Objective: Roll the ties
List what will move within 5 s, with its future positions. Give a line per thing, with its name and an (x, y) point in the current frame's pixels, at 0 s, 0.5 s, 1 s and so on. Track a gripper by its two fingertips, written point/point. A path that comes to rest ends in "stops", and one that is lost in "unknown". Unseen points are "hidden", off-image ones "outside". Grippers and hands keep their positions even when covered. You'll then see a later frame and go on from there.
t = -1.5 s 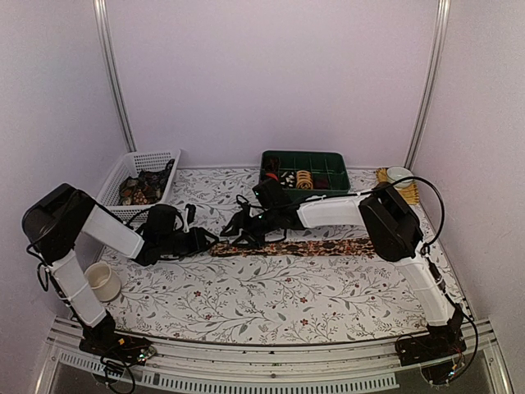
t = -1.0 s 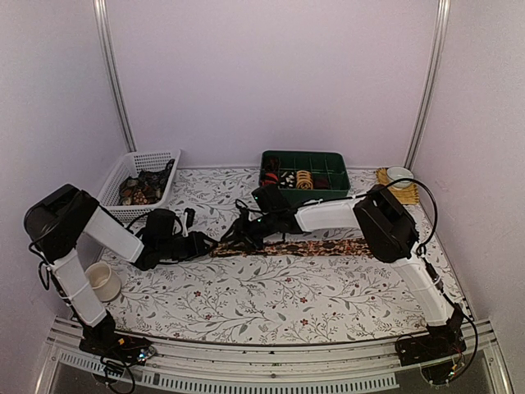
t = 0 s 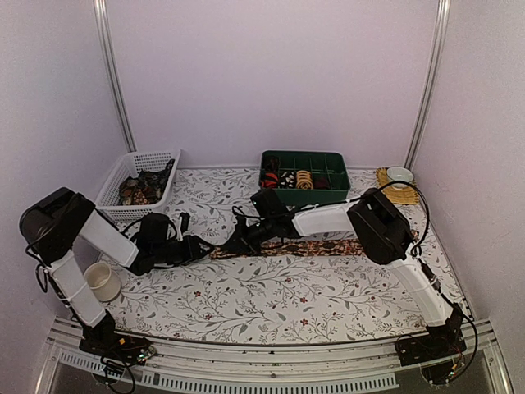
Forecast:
robot's left gripper: (205, 251)/(213, 248) (208, 253)/(215, 248) (211, 253)/(217, 247) (215, 254)/(219, 249) (215, 252)/(216, 251) (206, 247)/(207, 246) (196, 242)/(197, 243) (202, 243)/(203, 243) (199, 237)/(200, 238) (200, 240)/(201, 241) (206, 238)/(206, 239)
robot's right gripper: (222, 250)/(223, 251) (223, 253)/(224, 253) (223, 252)/(224, 253) (223, 252)/(224, 253) (220, 248)/(225, 252) (225, 238)/(237, 244) (242, 236)/(257, 242) (242, 236)/(255, 245) (244, 235)/(257, 245) (244, 235)/(256, 246) (252, 225)/(262, 239)

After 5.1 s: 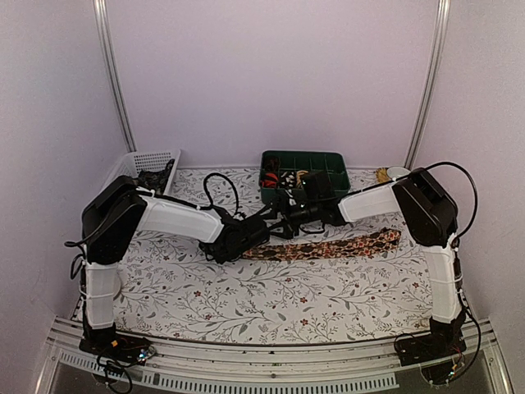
robot's left gripper: (208, 238)/(209, 239) (214, 242)/(215, 243) (222, 246)/(223, 247) (226, 247)/(228, 249) (225, 246)/(230, 250) (226, 241)/(233, 246) (216, 219)/(233, 227) (191, 228)/(207, 226) (203, 238)/(215, 231) (207, 241)/(217, 236) (210, 246)/(217, 242)
robot's right gripper: (255, 217)/(265, 232) (259, 214)/(270, 227) (261, 217)/(273, 230) (261, 216)/(274, 228) (261, 215)/(274, 228) (261, 215)/(274, 227) (259, 213)/(271, 225) (225, 206)/(238, 218) (227, 229)/(238, 240) (226, 237)/(236, 248) (224, 240)/(232, 249)

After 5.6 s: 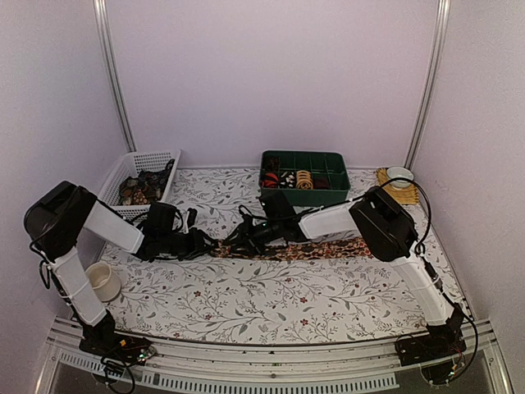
robot's left gripper: (212, 248)/(218, 245) (210, 249)/(217, 245) (207, 249)/(216, 243) (193, 239)/(211, 244) (212, 244)/(224, 257) (206, 238)/(216, 240) (197, 256)/(204, 253) (201, 264)/(209, 258) (203, 262)/(211, 256) (205, 260)/(213, 254) (206, 259)/(214, 252)
robot's right gripper: (224, 244)/(229, 251) (225, 247)/(227, 250) (224, 249)/(225, 250) (228, 253)/(229, 254) (233, 255)/(234, 256) (226, 257)/(227, 259) (224, 257)/(226, 259) (224, 257)/(226, 259) (222, 256)/(223, 257) (220, 257)/(222, 259) (217, 257)/(218, 259)

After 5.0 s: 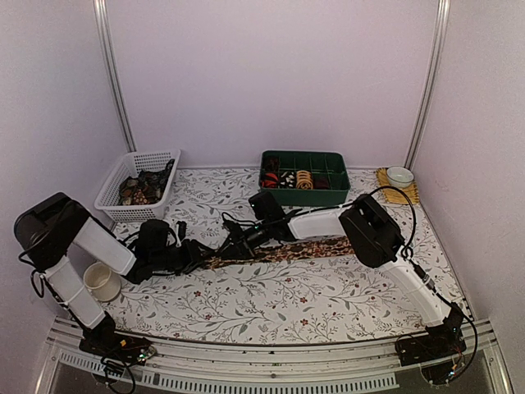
floral patterned tie: (302, 250) (310, 250) (318, 250) (321, 249) stops
robot's left gripper: (206, 259)/(214, 252) (207, 259)/(216, 251) (228, 253)/(237, 246) (227, 249)/(237, 242) (234, 255)/(240, 251) (235, 257)/(238, 256) (236, 257)/(238, 256) (235, 259)/(237, 258) (233, 260)/(235, 258) (228, 259)/(232, 255) (226, 247)/(232, 242)
robot's right gripper: (217, 257)/(218, 259) (221, 258)/(223, 260) (251, 254)/(253, 256) (257, 250)/(258, 252) (255, 250)/(257, 253) (254, 251)/(256, 253) (252, 250)/(255, 253) (251, 251)/(253, 253) (250, 251)/(252, 252) (248, 247)/(249, 248) (244, 246)/(246, 247)

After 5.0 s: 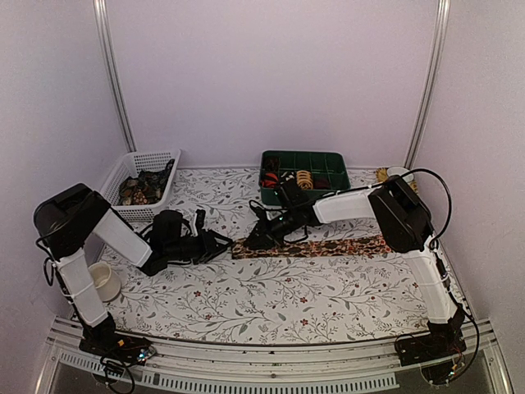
floral patterned tie: (322, 248) (322, 248) (322, 248) (322, 248) (322, 248) (322, 248) (322, 248) (322, 248) (318, 246) (314, 245) (311, 244)
robot's left gripper: (226, 247)/(232, 242) (228, 255)/(234, 250) (230, 254)/(236, 248) (232, 255)/(239, 249) (232, 255)/(238, 249) (232, 255)/(239, 249) (235, 253)/(240, 248) (237, 250)/(238, 249) (223, 240)/(224, 240) (213, 228)/(214, 228) (215, 232)/(216, 233)
robot's right gripper: (244, 246)/(246, 247) (244, 247)/(246, 248) (245, 248)/(247, 249) (241, 246)/(242, 247) (241, 251)/(243, 252) (243, 252)/(244, 253) (244, 253)/(245, 254) (240, 248)/(248, 252) (253, 239)/(269, 243) (269, 242)/(285, 242) (255, 251)/(271, 253)

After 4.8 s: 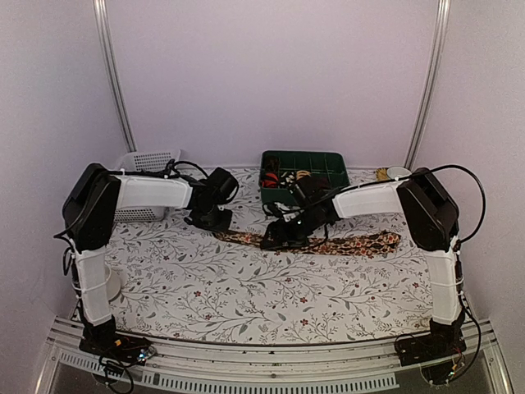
robot's left gripper: (216, 227)/(218, 227) (210, 230)/(211, 231) (204, 226)/(205, 226) (212, 223)/(213, 224) (212, 224)/(214, 225) (210, 222)/(211, 223) (215, 226)/(216, 227) (218, 227)/(221, 230) (219, 227)/(223, 230) (219, 226)/(226, 230) (218, 214)/(235, 222)
robot's right gripper: (261, 248)/(276, 249) (251, 249)/(268, 254) (279, 223)/(295, 230) (290, 221)/(306, 229) (288, 228)/(304, 236) (288, 236)/(304, 244) stops

